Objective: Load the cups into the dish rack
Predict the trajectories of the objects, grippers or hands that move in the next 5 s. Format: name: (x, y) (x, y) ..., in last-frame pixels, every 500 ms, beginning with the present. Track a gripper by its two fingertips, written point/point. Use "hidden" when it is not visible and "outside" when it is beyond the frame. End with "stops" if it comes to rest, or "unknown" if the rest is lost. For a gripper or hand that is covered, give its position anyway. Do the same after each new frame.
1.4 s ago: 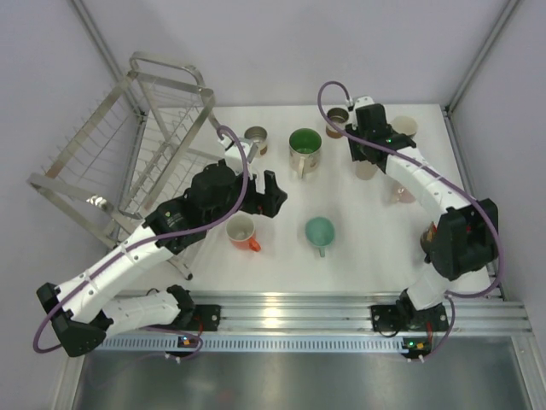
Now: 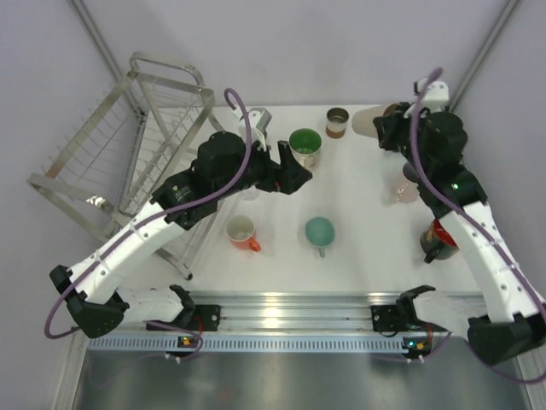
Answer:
tall beige cup: (375, 121) (370, 117) (360, 119) (350, 122) (340, 124) (299, 76) hidden hidden hidden hidden hidden
robot's left gripper: (284, 169)/(310, 174) (297, 115)/(308, 112) (303, 113)/(309, 110) (306, 118)/(312, 112) (307, 118)/(311, 113) (277, 76)/(294, 76) (163, 52)/(195, 46) (122, 64)/(154, 57) (130, 79)/(159, 75) stops
robot's right gripper: (377, 119)/(377, 119) (372, 113)/(372, 113) (365, 120)/(365, 120) (358, 125)/(358, 125) (354, 131)/(355, 128) (355, 154)/(366, 140) (355, 168)/(373, 154) (353, 170)/(372, 157) (352, 174)/(373, 162) stops

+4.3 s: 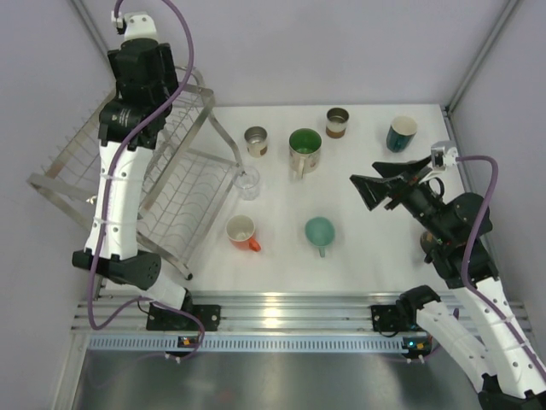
robot's left gripper: (133, 82)/(161, 77) (131, 81)/(159, 76) (132, 81)/(159, 75) (133, 84)/(165, 79) (133, 85)/(168, 80) (133, 79)/(168, 74) (124, 95)/(159, 87) (105, 114)/(141, 100) (114, 122)/(147, 107) (116, 143)/(151, 129) (113, 149)/(149, 135)
robot's right gripper: (352, 174)/(373, 162) (351, 174)/(372, 163) (350, 173)/(371, 162) (349, 173)/(370, 163) (348, 175)/(369, 165) (348, 175)/(369, 165) (348, 176)/(368, 165) (334, 170)/(352, 161) (326, 150)/(344, 141) (328, 153)/(345, 143) (333, 156)/(350, 144)

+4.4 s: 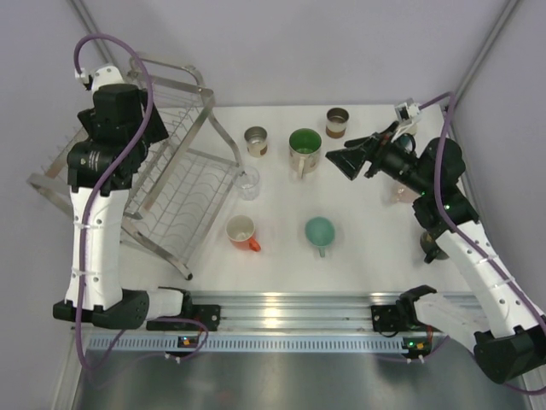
tall beige cup: hidden hidden hidden hidden hidden (150, 82) (205, 100) (262, 119) (286, 133) (300, 91) (313, 68)
robot's left gripper: (116, 140)/(152, 126) (114, 148)/(149, 134) (113, 150)/(149, 137) (113, 146)/(149, 135) (123, 135)/(151, 127) (135, 113)/(164, 107) (200, 108)/(218, 114) (239, 134)/(250, 140) (261, 142)/(272, 149) (248, 98)/(263, 103) (267, 78)/(274, 89)
robot's right gripper: (327, 153)/(344, 143) (332, 156)/(349, 144) (336, 158)/(354, 145) (338, 161)/(359, 148) (340, 161)/(361, 148) (339, 150)/(360, 136) (322, 122)/(331, 102) (305, 96)/(307, 79) (298, 125)/(298, 125) (324, 89)/(323, 89) (340, 68)/(340, 68)

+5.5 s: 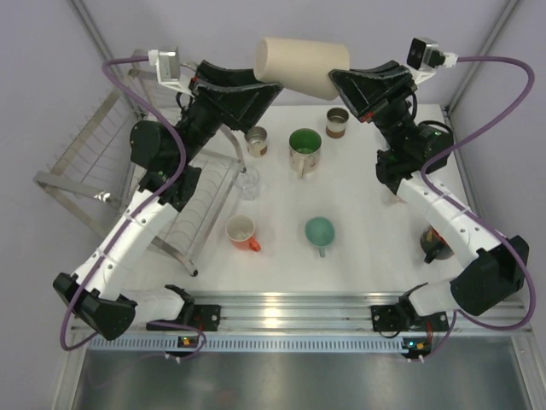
tall beige cup: (303, 67) (294, 85) (218, 49) hidden hidden hidden (154, 84) stops
robot's left gripper: (273, 68)/(280, 82) (272, 73)/(280, 80) (190, 44)/(217, 39) (136, 74)/(172, 68) (120, 79)/(152, 72) (129, 76)/(158, 69) (136, 77)/(164, 70) (132, 76)/(170, 69) (119, 60)/(159, 52) (131, 53)/(172, 47) (269, 98)/(303, 113)
robot's right gripper: (330, 70)/(329, 69) (317, 90)/(316, 89) (312, 139)/(306, 129) (317, 164)/(316, 148) (315, 171)/(317, 154) (312, 171)/(315, 155) (307, 170)/(312, 155) (305, 170)/(310, 155) (303, 172)/(310, 158) (311, 174)/(327, 167) (377, 164)/(397, 172)

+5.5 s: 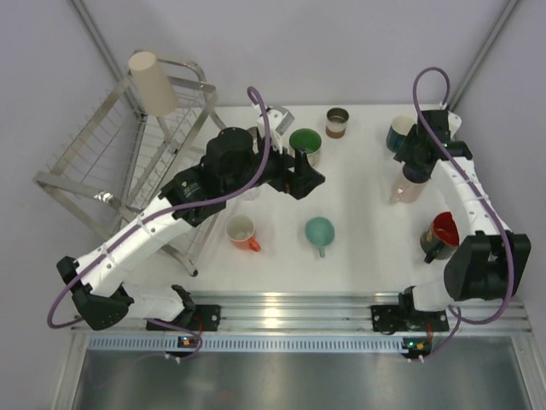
pink iridescent mug: (410, 182) (410, 182) (411, 184) (403, 155) (405, 103) (385, 95) (362, 105) (355, 104) (341, 99) (318, 89) (271, 66)
robot's left gripper: (299, 163)/(324, 178) (304, 165)/(328, 179) (303, 164)/(328, 176) (315, 157)/(336, 167) (337, 134)/(352, 139) (350, 132)/(361, 141) (357, 139)/(360, 138) (347, 136)/(350, 136) (334, 127)/(338, 128) (314, 116)/(319, 116) (272, 89)/(280, 89)
robot's right gripper: (403, 159)/(422, 168) (402, 167)/(420, 175) (401, 175)/(405, 177) (403, 146)/(405, 147) (413, 91)/(413, 91) (395, 95)/(395, 94) (368, 110)/(368, 110) (359, 119)/(360, 114) (355, 122)/(358, 116) (358, 130)/(361, 121) (358, 134)/(363, 126)

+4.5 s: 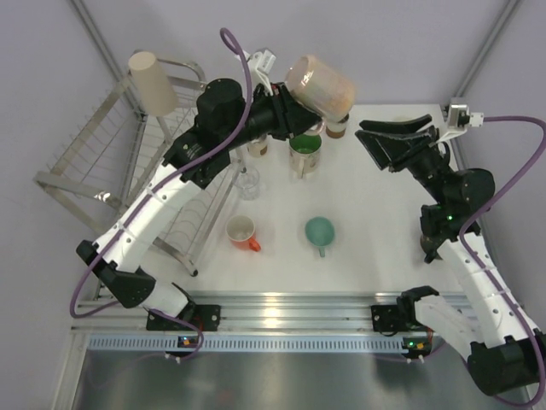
tall beige cup: (154, 84) (154, 84) (154, 84) hidden hidden hidden (158, 81) (159, 80) (162, 80) (167, 80) (168, 80)
pink iridescent mug: (320, 90) (277, 69) (197, 36) (153, 51) (130, 64) (125, 77) (122, 86) (125, 88) (123, 87) hidden hidden
robot's left gripper: (315, 116)/(321, 117) (278, 93)/(285, 93) (190, 63)/(200, 63) (146, 80)/(156, 78) (128, 106)/(138, 104) (116, 121)/(124, 118) (134, 123)/(142, 120) (137, 126)/(145, 123) (127, 123)/(142, 116) (127, 121)/(141, 114) (136, 114)/(150, 108)
robot's right gripper: (358, 130)/(361, 121) (358, 134)/(363, 126) (359, 139)/(365, 131) (362, 143)/(369, 135) (364, 153)/(372, 144) stops

